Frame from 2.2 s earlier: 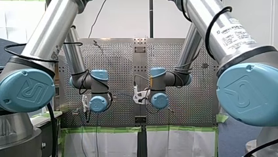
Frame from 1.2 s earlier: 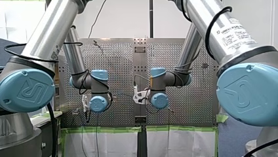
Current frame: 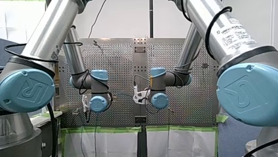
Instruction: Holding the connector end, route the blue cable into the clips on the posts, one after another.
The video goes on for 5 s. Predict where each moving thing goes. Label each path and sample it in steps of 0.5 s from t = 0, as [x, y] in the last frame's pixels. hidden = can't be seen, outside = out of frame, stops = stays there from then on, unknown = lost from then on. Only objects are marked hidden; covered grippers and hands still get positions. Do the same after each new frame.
blue cable: [96, 118] [97, 118] [97, 118] [97, 118] [97, 118] [97, 118] [97, 119] [95, 121] [95, 121] [95, 116] [95, 109]
robot's left gripper: [109, 96] [109, 96] [109, 96] [109, 96] [109, 96] [109, 95] [109, 95] [109, 102] [108, 104] [108, 97] [105, 88]
robot's right gripper: [148, 93] [148, 93] [148, 93] [148, 93] [148, 93] [148, 93] [148, 93] [142, 99] [144, 106] [140, 92] [139, 77]

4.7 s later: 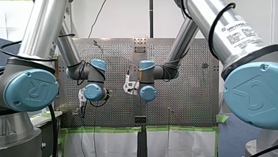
blue cable: [95, 114] [95, 106] [93, 98] [90, 94] [88, 91] [85, 89] [82, 88] [80, 87] stops
robot's left gripper: [107, 94] [106, 82] [104, 70] [101, 60] [99, 57] [97, 53] [93, 46] [92, 41] [91, 41] stops
robot's right gripper: [139, 86] [137, 73] [134, 69] [130, 66] [125, 60] [124, 56] [120, 49] [119, 47] [118, 46] [118, 44] [118, 43]

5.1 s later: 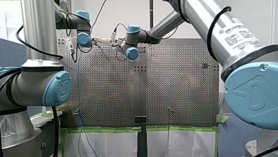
robot's left gripper: [89, 42] [90, 43] [89, 44] [90, 47] [90, 45] [89, 46] [90, 48] [91, 49] [90, 48] [90, 49] [87, 52]
robot's right gripper: [118, 42] [118, 43] [117, 45] [120, 46] [121, 45] [123, 43] [124, 46] [124, 43] [126, 46] stops

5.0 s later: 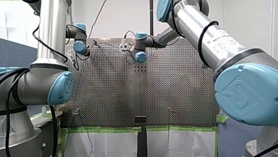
blue cable: [78, 88] [81, 88] [87, 89] [94, 88] [93, 87] [92, 86] [90, 86] [94, 86] [93, 86] [88, 86] [90, 86]
robot's left gripper: [87, 52] [89, 55] [87, 52] [91, 44] [93, 44] [96, 39] [95, 38] [91, 39] [92, 39] [98, 39] [107, 39]

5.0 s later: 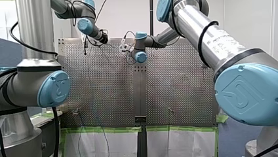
robot's left gripper: [107, 39] [112, 39] [108, 39] [109, 43] [108, 45] [107, 43] [107, 43] [108, 41] [107, 42] stops

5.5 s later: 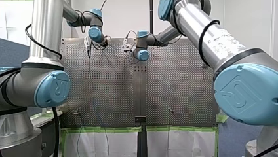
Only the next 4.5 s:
blue cable: [93, 87] [90, 87] [85, 86] [82, 85] [83, 85] [85, 86] [86, 86] [86, 84] stops
robot's left gripper: [106, 43] [112, 52] [118, 60] [120, 65] [123, 71] [126, 79] [127, 84] [131, 92] [134, 101] [138, 99]
robot's right gripper: [128, 50] [131, 56] [136, 68] [138, 75] [139, 80] [143, 86] [147, 92] [151, 98] [156, 106] [162, 109]

